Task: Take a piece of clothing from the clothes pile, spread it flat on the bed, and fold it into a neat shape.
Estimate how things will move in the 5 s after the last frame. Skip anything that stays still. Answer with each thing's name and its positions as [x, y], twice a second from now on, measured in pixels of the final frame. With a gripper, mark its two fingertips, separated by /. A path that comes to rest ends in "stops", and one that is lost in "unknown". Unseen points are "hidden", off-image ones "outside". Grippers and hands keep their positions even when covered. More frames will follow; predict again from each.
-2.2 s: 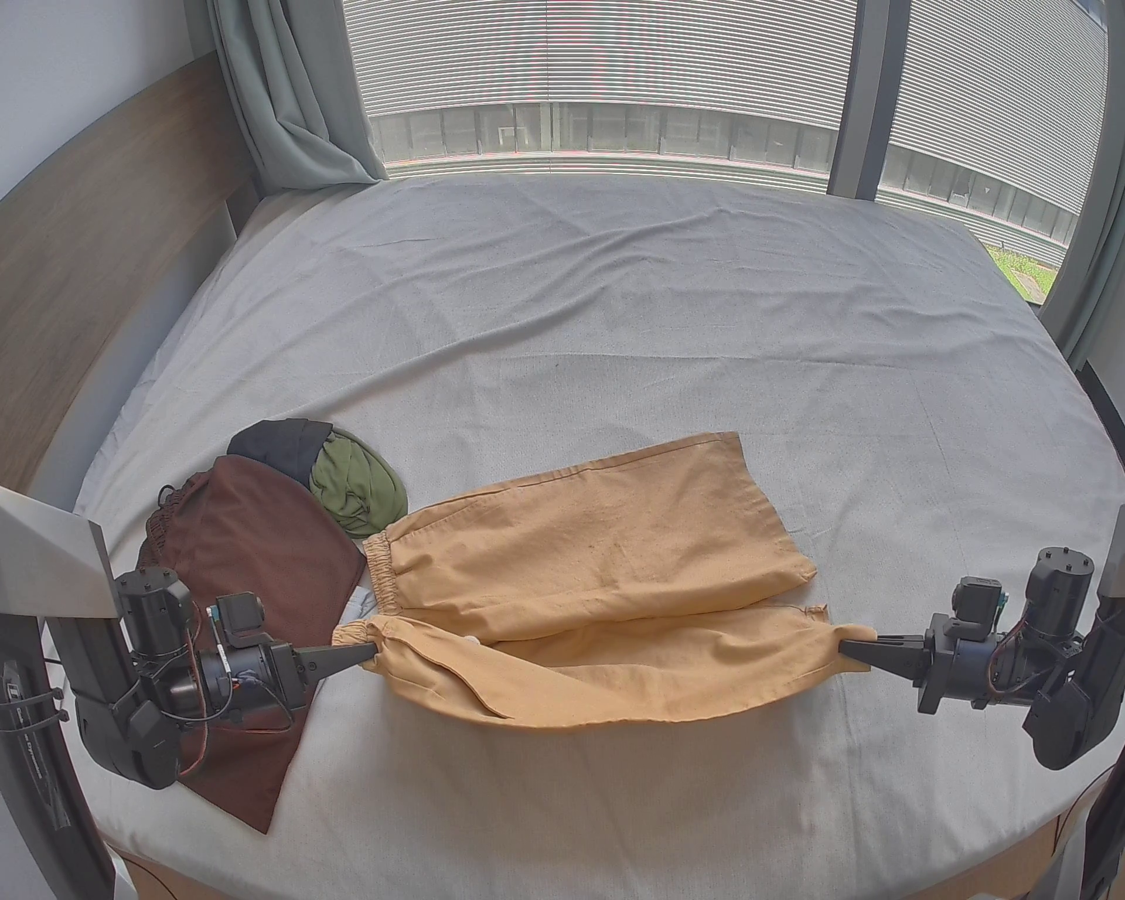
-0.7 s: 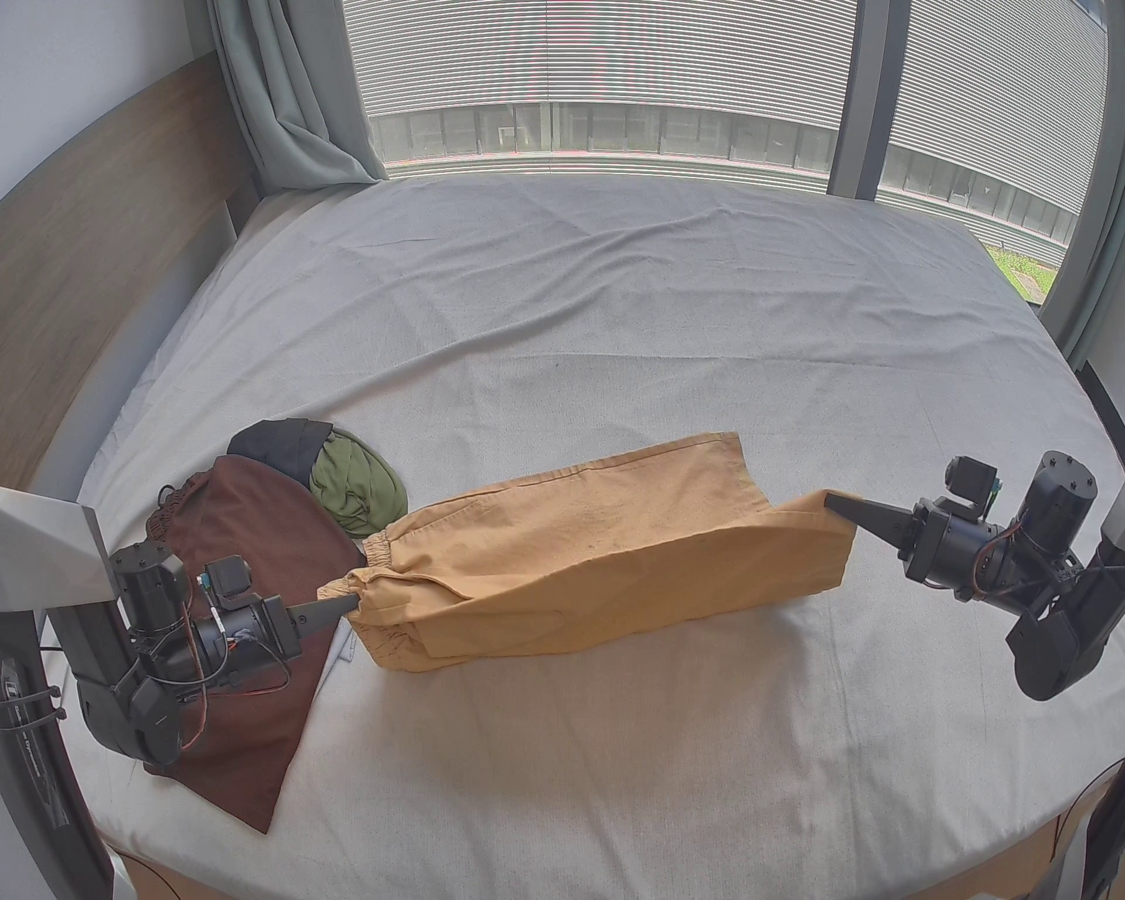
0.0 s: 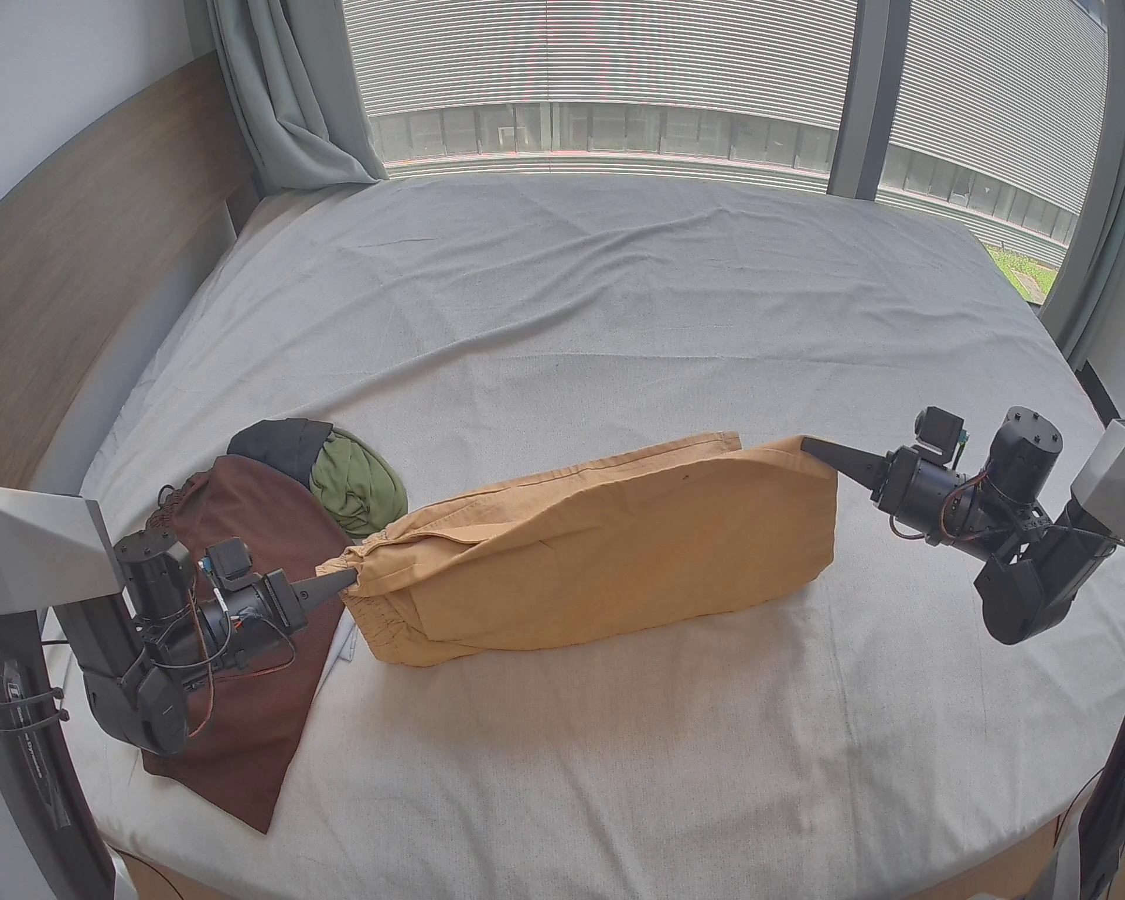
robot's left gripper: [353, 577]/[355, 575] [363, 556]/[365, 554] [376, 543]/[378, 541] [379, 550]/[381, 547] [378, 549]/[380, 546] [354, 549]/[385, 513] [350, 544]/[381, 507] [348, 536]/[380, 499] [349, 531]/[390, 508] [347, 535]/[403, 540] [345, 533]/[401, 539]
robot's right gripper: [805, 441]/[806, 441] [787, 422]/[787, 422] [766, 408]/[767, 408] [752, 410]/[752, 411] [748, 419]/[748, 420] [740, 408]/[746, 413] [723, 411]/[746, 429] [727, 452]/[754, 470] [729, 512]/[757, 527] [734, 560]/[766, 568] [735, 593]/[768, 602]

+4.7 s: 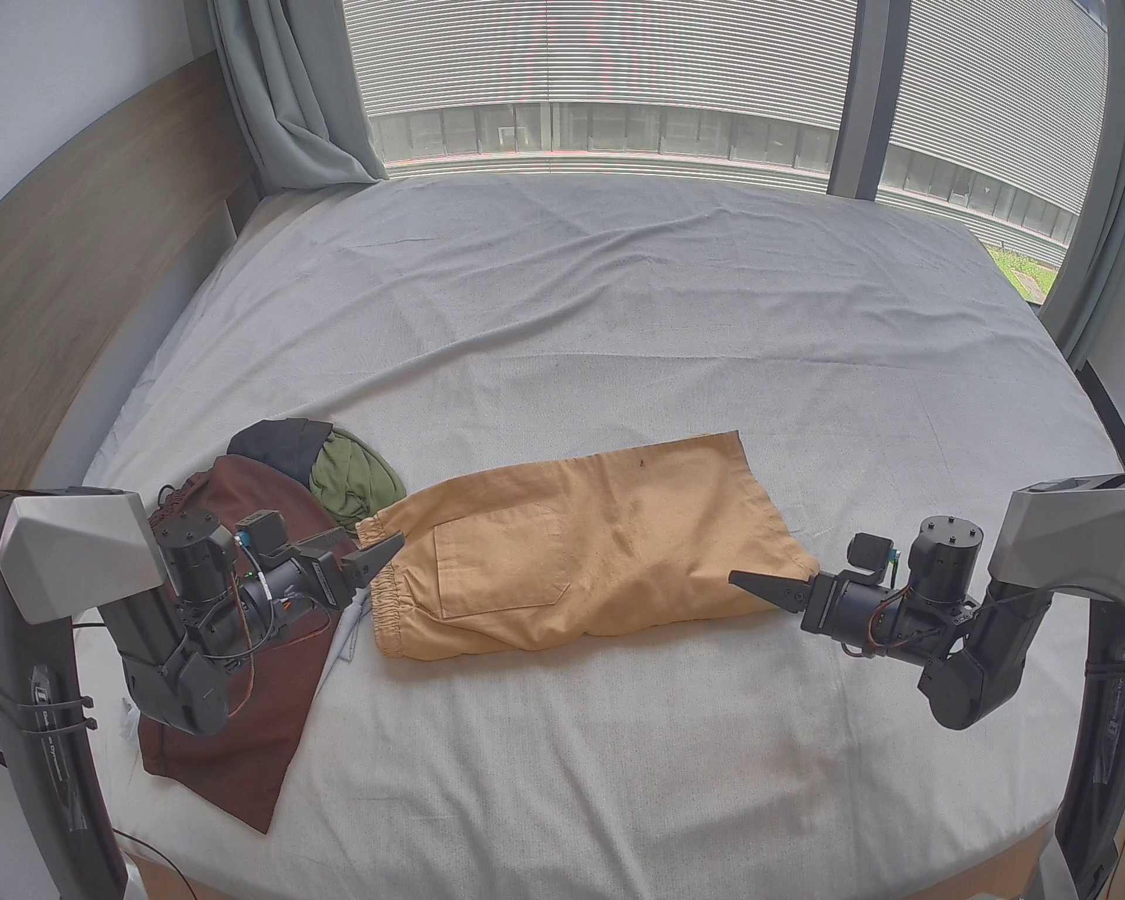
tan shorts: [587, 547] [587, 547] [587, 547] [587, 547] [587, 547] [587, 547] [587, 550] [587, 555] [591, 568] [608, 592] [616, 606]
robot's right gripper: [733, 573]/[766, 581] [734, 604]/[767, 612] [737, 609]/[770, 619] [717, 586]/[750, 599] [662, 568]/[696, 587] [663, 569]/[694, 586] [678, 583]/[681, 585] [684, 597]/[689, 599] [697, 615]/[701, 617] [718, 648]/[723, 650] [738, 694]/[744, 694]

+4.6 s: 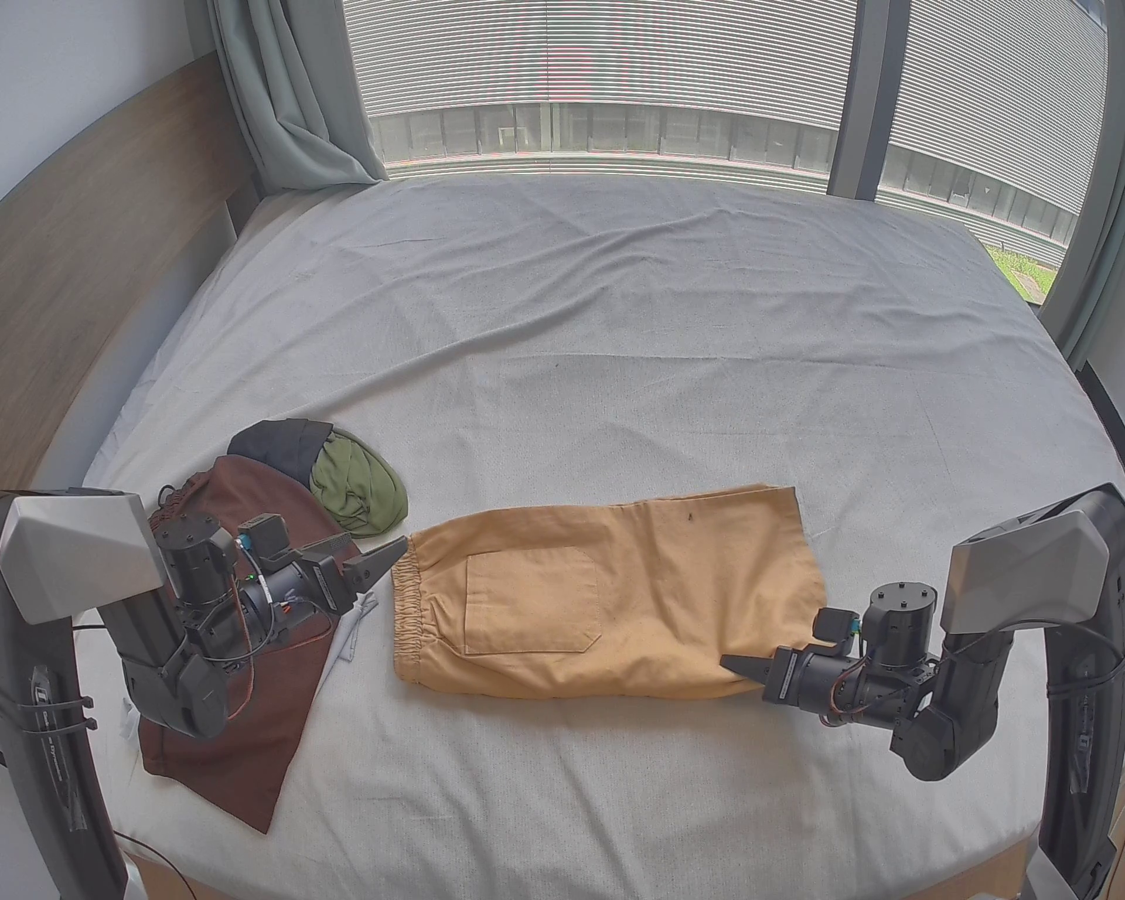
tan shorts: [612, 598] [617, 608] [623, 619] [628, 628] stops
robot's left gripper: [351, 539]/[406, 545] [362, 541]/[412, 549] [364, 544]/[413, 549] [362, 540]/[411, 546] [364, 550]/[412, 558] [366, 560]/[413, 570] [380, 595]/[423, 600] [391, 640]/[434, 641] [406, 669]/[449, 667] [428, 691]/[472, 682] [438, 644]/[474, 615]
robot's right gripper: [723, 657]/[728, 658] [739, 693]/[745, 693] [718, 718]/[766, 718] [726, 754]/[775, 743] [706, 718]/[751, 700] [717, 637]/[759, 625] [756, 592]/[793, 584] [757, 595]/[793, 585] [755, 598]/[792, 588] stops

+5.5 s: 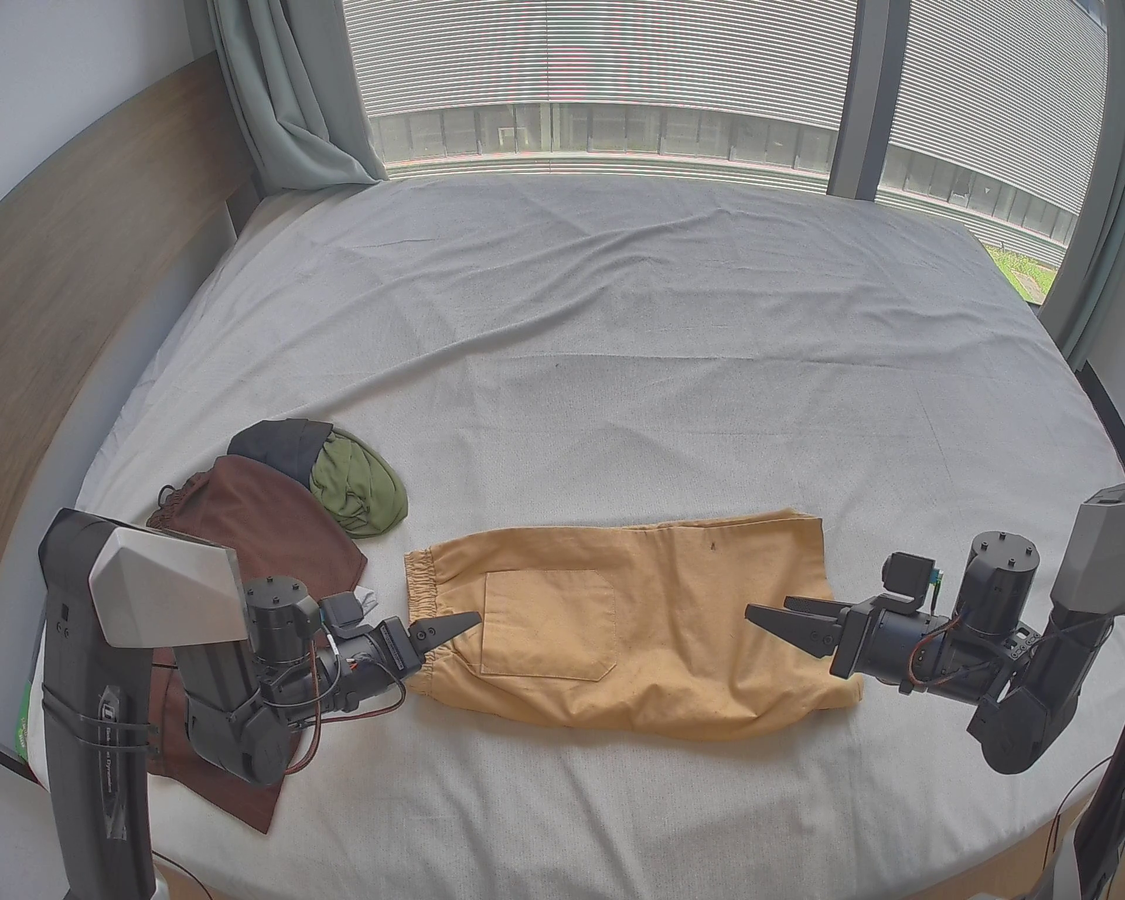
tan shorts: [628, 628] [629, 626] [612, 628] [591, 631] [567, 630] [546, 629] [546, 629] [563, 629] [582, 629] [601, 629] [621, 631]
robot's left gripper: [440, 646]/[478, 620] [453, 637]/[460, 634] [420, 628]/[427, 627] [393, 617]/[399, 616] [363, 600]/[369, 600] [342, 584]/[347, 583] [343, 580]/[348, 580] [406, 577]/[413, 577] [460, 561]/[467, 562] [502, 571]/[509, 573] [553, 582]/[560, 583]
robot's right gripper: [749, 607]/[787, 598] [744, 621]/[784, 607] [741, 631]/[782, 615] [737, 643]/[778, 626] [735, 644]/[777, 626] [734, 646]/[776, 628] [731, 649]/[773, 629] [731, 641]/[773, 622] [735, 636]/[776, 618] [736, 632]/[777, 614] [743, 623]/[784, 607]

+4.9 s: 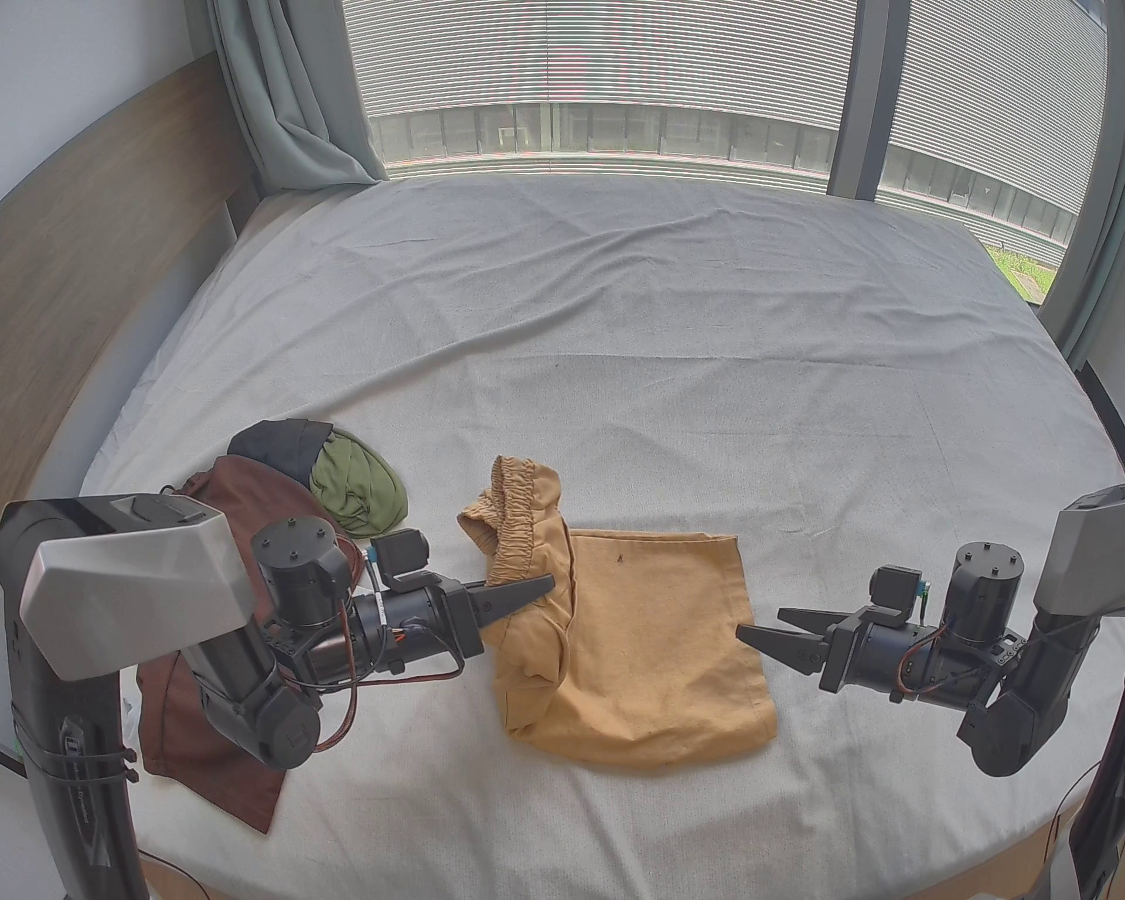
tan shorts: [619, 631] [629, 633] [642, 643] stops
robot's left gripper: [543, 581]/[550, 582] [595, 590]/[603, 591] [645, 622]/[653, 623] [659, 635]/[667, 637] [634, 626]/[687, 636] [587, 599]/[643, 617] [484, 560]/[540, 587] [362, 545]/[415, 586] [325, 551]/[377, 595] [327, 555]/[379, 603] [339, 572]/[391, 623]
robot's right gripper: [740, 627]/[780, 610] [754, 611]/[794, 598] [759, 604]/[799, 592] [759, 603]/[799, 591] [760, 605]/[799, 594] [753, 617]/[794, 604] [752, 620]/[793, 608] [741, 629]/[783, 615] [732, 663]/[777, 650] [728, 680]/[775, 670] [715, 694]/[760, 694]

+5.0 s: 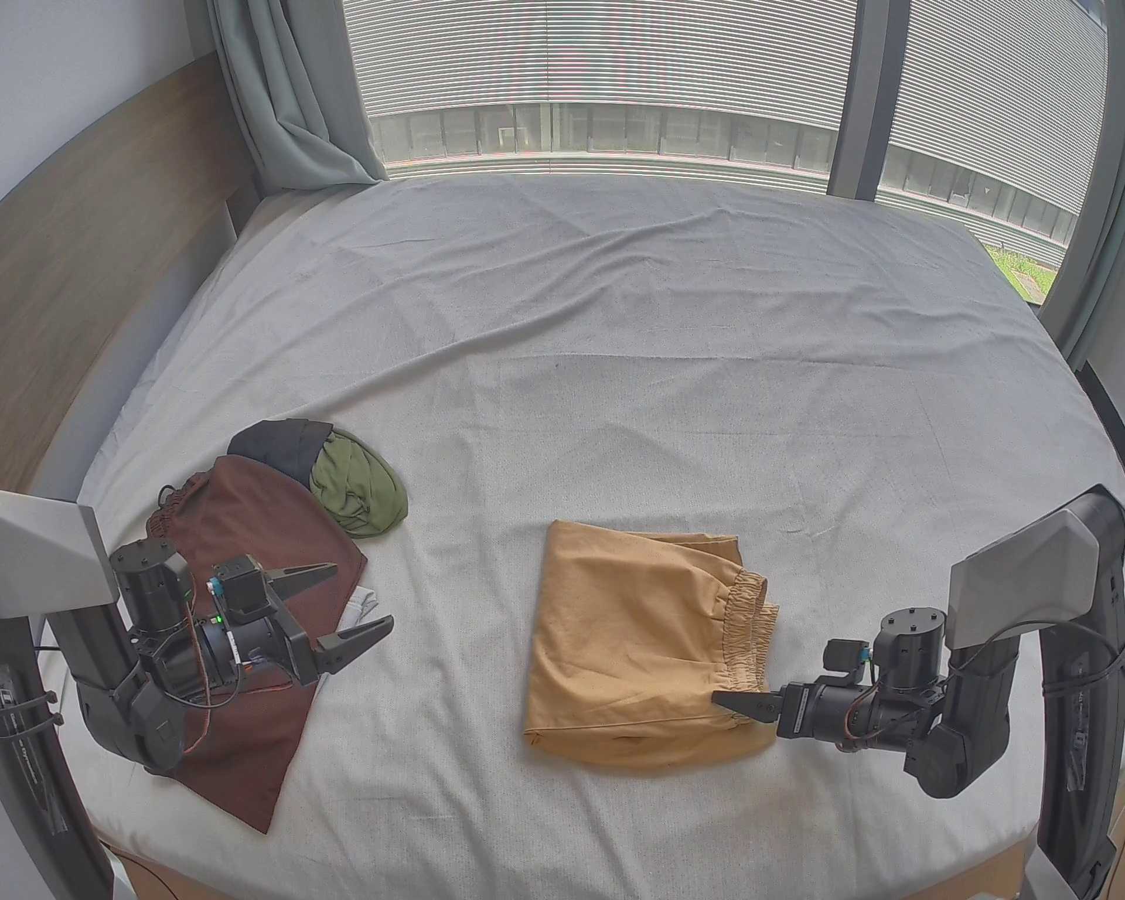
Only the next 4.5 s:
tan shorts: [647, 647] [646, 646] [645, 645] [645, 644] [643, 638] [640, 629] [629, 608] [622, 576] [612, 527] [620, 463]
robot's right gripper: [715, 694]/[760, 694] [676, 692]/[719, 703] [683, 688]/[708, 694] [691, 690]/[700, 692] [690, 668]/[698, 670] [679, 633]/[687, 635] [670, 598]/[678, 599] [663, 548]/[670, 549] [654, 486]/[660, 487] [663, 419]/[668, 420]

